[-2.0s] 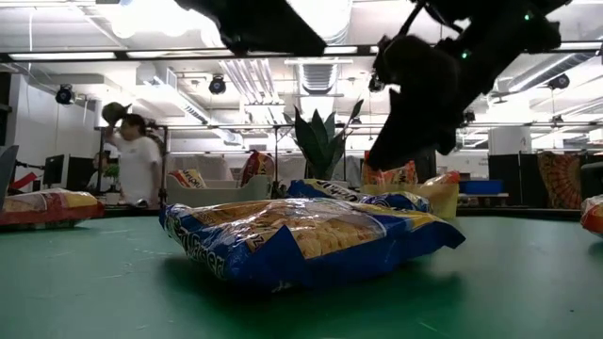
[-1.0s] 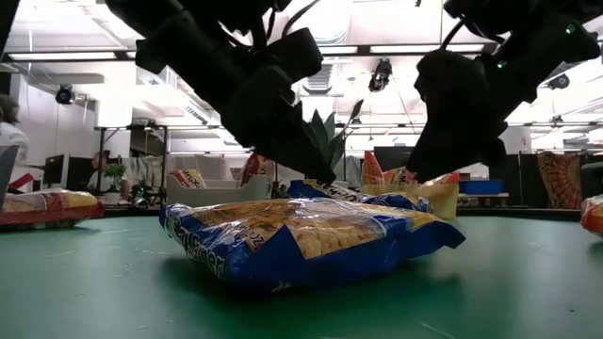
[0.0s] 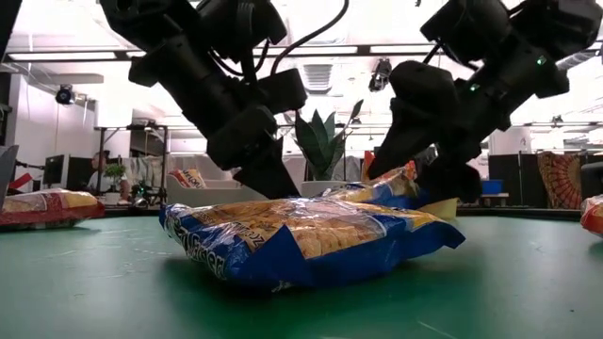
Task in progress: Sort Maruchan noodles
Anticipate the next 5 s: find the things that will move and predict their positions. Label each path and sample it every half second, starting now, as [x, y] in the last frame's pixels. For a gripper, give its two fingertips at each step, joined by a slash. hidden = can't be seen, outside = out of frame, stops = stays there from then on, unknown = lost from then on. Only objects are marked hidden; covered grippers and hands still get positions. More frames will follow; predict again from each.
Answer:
blue Maruchan noodle packet: [362, 202] [362, 200] [356, 193] [344, 181] [344, 139] [344, 129] [342, 129] [341, 131] [337, 130] [320, 104] [280, 13]
robot's left gripper: [301, 208]/[302, 209] [298, 212]/[299, 212] [300, 208]/[300, 209] [302, 119]/[303, 118] [308, 57]/[312, 45] [326, 110]/[333, 95] [332, 110]/[336, 102] [332, 110]/[335, 103] [333, 108]/[335, 103] [324, 82]/[324, 76] outside
robot's right gripper: [373, 174]/[396, 205] [344, 186]/[364, 222] [350, 193]/[357, 208] [344, 184]/[346, 190] [348, 140]/[351, 139] [348, 137]/[350, 135] [348, 138]/[350, 136] [346, 141]/[348, 139] [346, 143]/[349, 141] [371, 72]/[369, 81] outside/[392, 13]

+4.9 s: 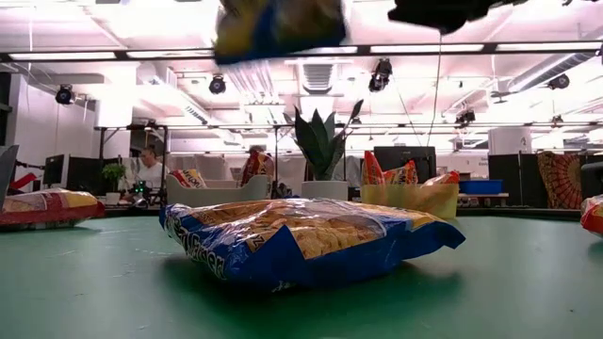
dark red Maruchan noodle packet: [45, 209] [45, 209] [45, 209] [45, 209] [45, 209] [45, 209] [45, 209] [45, 209] [45, 209] [45, 209] [144, 206]
robot's left gripper: outside outside outside outside outside outside outside [187, 15]/[180, 14] [118, 133]/[122, 136] [65, 167]/[68, 173] [133, 207]/[136, 208]
robot's right gripper: [396, 6]/[390, 19] [401, 16]/[395, 27] [401, 15]/[395, 26] [401, 15]/[395, 26] [401, 15]/[395, 26] [401, 15]/[395, 26] [400, 13]/[395, 25] [399, 1]/[396, 20] [436, 56]/[432, 65] [444, 58]/[440, 66] [444, 58]/[440, 66]

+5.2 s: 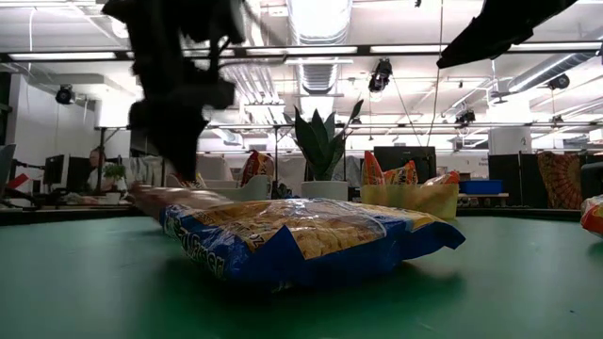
dark red Maruchan noodle packet: [184, 205] [204, 206] [212, 206] [212, 206] [212, 206] [223, 206] [243, 200] [238, 176] [227, 116] [220, 139] [213, 163]
robot's left gripper: [189, 180]/[192, 180] [202, 131]/[202, 127] [199, 151]/[202, 148] [180, 181]/[205, 167] [184, 209]/[212, 190] [204, 224]/[231, 200] [229, 219]/[236, 213] [245, 169]/[245, 169] [231, 87]/[231, 87] [214, 72]/[214, 72] [225, 127]/[225, 127]
robot's right gripper: [444, 58]/[440, 66] [446, 64]/[441, 71] [445, 64]/[441, 71] [445, 64]/[441, 72] [447, 67]/[442, 74] stops

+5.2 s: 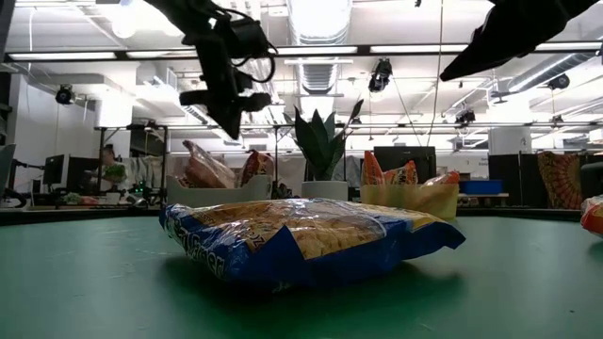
dark red Maruchan noodle packet: [210, 172] [213, 176] [216, 180] [228, 181] [230, 186] stops
orange Maruchan noodle packet: [597, 216] [597, 216] [597, 216] [597, 216] [597, 216] [597, 216] [597, 216] [597, 216] [584, 215] [516, 214] [449, 212]
robot's left gripper: [235, 137]/[235, 137] [234, 132]/[234, 132] [202, 155]/[202, 155] [228, 164]/[228, 164] [232, 179]/[232, 179] [256, 120]/[256, 120] [274, 90]/[274, 90] [273, 78]/[273, 78] [275, 77]/[275, 77] [307, 43]/[307, 43] [326, 40]/[326, 40]
robot's right gripper: [447, 74]/[443, 79] [447, 78]/[443, 81] [447, 82]/[445, 85] [447, 82]/[445, 85] [447, 82]/[445, 85] [446, 81]/[445, 85] [445, 80]/[448, 90] [540, 122]/[539, 124] outside [414, 128]/[414, 129] [412, 134]/[412, 134]

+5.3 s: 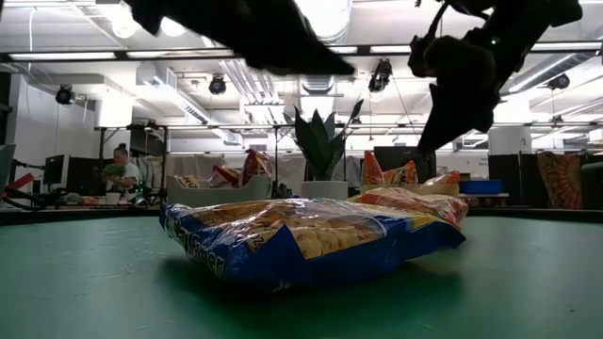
orange Maruchan noodle packet: [408, 211] [409, 210] [410, 208] [410, 207] [410, 207] [410, 207] [406, 200] [400, 191] [376, 150] [377, 115] [415, 103]
robot's left gripper: [352, 73]/[352, 73] [368, 166]/[368, 166] [354, 212]/[354, 212] [352, 220]/[352, 220] [351, 222]/[351, 222] [353, 221]/[353, 221] [352, 222]/[352, 222] [352, 216]/[352, 216] [325, 158]/[325, 158] [299, 72]/[299, 72] [283, 60]/[283, 60]
robot's right gripper: [423, 151]/[423, 151] [435, 158]/[436, 159] [458, 150]/[469, 170] [434, 174]/[460, 202] [418, 163]/[437, 206] [418, 175]/[438, 218] [390, 169]/[403, 210] [394, 181]/[400, 199] [381, 160]/[383, 167] [372, 92]/[373, 99] [417, 92]/[421, 92]

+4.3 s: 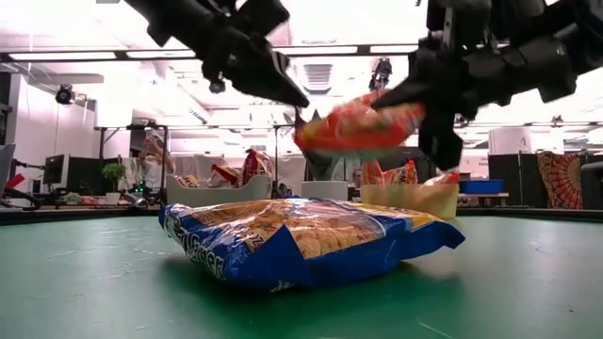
orange Maruchan noodle packet: [362, 125] [401, 101] [426, 126] [421, 166] [418, 180] [416, 181] [417, 174] stops
robot's left gripper: [308, 105]/[308, 105] [285, 58]/[285, 58] [283, 62]/[283, 62] [283, 63]/[283, 63] [283, 63]/[283, 63] [283, 66]/[283, 66] [283, 66]/[283, 66] [283, 65]/[283, 65] [286, 61]/[286, 61] [288, 63]/[289, 55] [275, 137]/[285, 105]
robot's right gripper: [374, 111]/[375, 119] [392, 90]/[396, 92] [426, 119]/[430, 119] [418, 153]/[422, 152] [411, 175]/[415, 173] [411, 176]/[416, 174] [409, 169]/[420, 166] [410, 140]/[425, 135] [410, 112]/[416, 114] [437, 60]/[430, 71] [445, 51]/[435, 63]

